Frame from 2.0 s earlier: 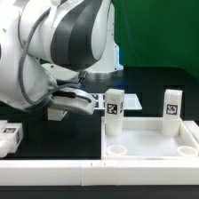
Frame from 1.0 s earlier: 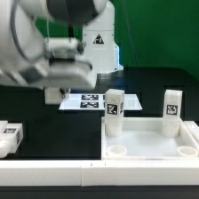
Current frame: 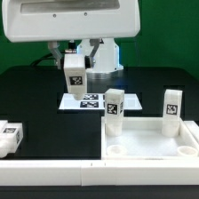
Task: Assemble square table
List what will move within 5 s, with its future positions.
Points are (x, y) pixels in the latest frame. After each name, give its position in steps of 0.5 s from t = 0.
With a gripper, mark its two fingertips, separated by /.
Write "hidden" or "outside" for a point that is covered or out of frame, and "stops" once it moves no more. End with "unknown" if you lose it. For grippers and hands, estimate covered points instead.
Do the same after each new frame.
white table leg: (76, 76) (92, 80) (135, 85) (160, 95) (192, 108) (190, 116) (189, 122) (190, 127) (191, 131) stops
gripper: (67, 67)/(84, 66) (72, 68)/(90, 69) (138, 76)/(158, 75) (155, 83)/(175, 82) (183, 96)/outside (180, 102)/(197, 102) (179, 112)/(197, 112) (181, 117)/outside (182, 121)/outside (174, 120)/outside (177, 118)/outside

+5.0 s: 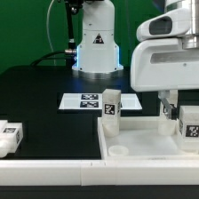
white table leg: (191, 131) (191, 131) (186, 129) (186, 131) (186, 133) (188, 133) (188, 134) (188, 134) (187, 134) (190, 134) (192, 135)
gripper: (177, 118)/outside (166, 119)/outside (176, 119)/(197, 121) (177, 120)/(194, 125) (184, 123)/(195, 129) (180, 122)/(195, 131) (169, 119)/outside (166, 121)/outside (179, 122)/(197, 125) (184, 121)/(194, 127) (187, 121)/(194, 128)

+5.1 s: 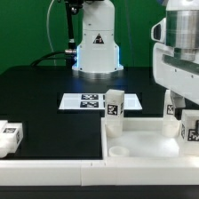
gripper: (183, 120)/(197, 130) (174, 119)/outside (175, 122)/outside (185, 122)/outside (189, 121)/outside (192, 121)/(197, 127) (189, 118)/outside (182, 120)/outside (182, 123)/outside (186, 123)/outside (183, 121)/(195, 127)

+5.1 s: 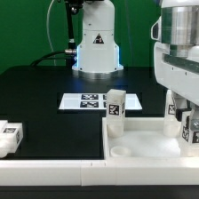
gripper: (183, 121)/(193, 127) (187, 120)/(189, 126) (188, 119)/(186, 125) (176, 92)/(178, 100) (174, 90)/(175, 98) (135, 78)/(140, 82) (122, 80)/(133, 84) (79, 81)/(103, 84) (41, 102)/(72, 105) (30, 111)/(64, 114) (8, 121)/(37, 126)

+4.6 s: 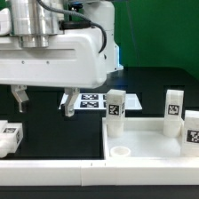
white table leg: (9, 139) (10, 139) (10, 140) (12, 140) (24, 140) (34, 142) (39, 142) (39, 142) (39, 142) (37, 134) (42, 126)
gripper: (29, 111)/(63, 114) (6, 123)/(35, 129) (8, 126)/(36, 133) (5, 130)/(32, 138) (23, 132)/(50, 140) (36, 132)/(65, 141) (17, 120)/(44, 127) (26, 134)/(52, 143) (31, 136)/(50, 143) (33, 132)/(42, 137) (35, 122)/(36, 126)

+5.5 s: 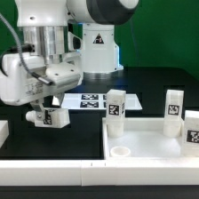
white table leg: (50, 118) (47, 120) (45, 122) (42, 122) stops
gripper: (52, 115)/(44, 119) (55, 119)/(43, 122) (50, 121)/(35, 123) (47, 120)/(33, 121) (51, 119)/(27, 122) (32, 103)/outside (45, 104)/(25, 111) (37, 100)/(42, 106) (31, 101)/(52, 106) (36, 104)/(68, 106) (23, 111)/(57, 108)

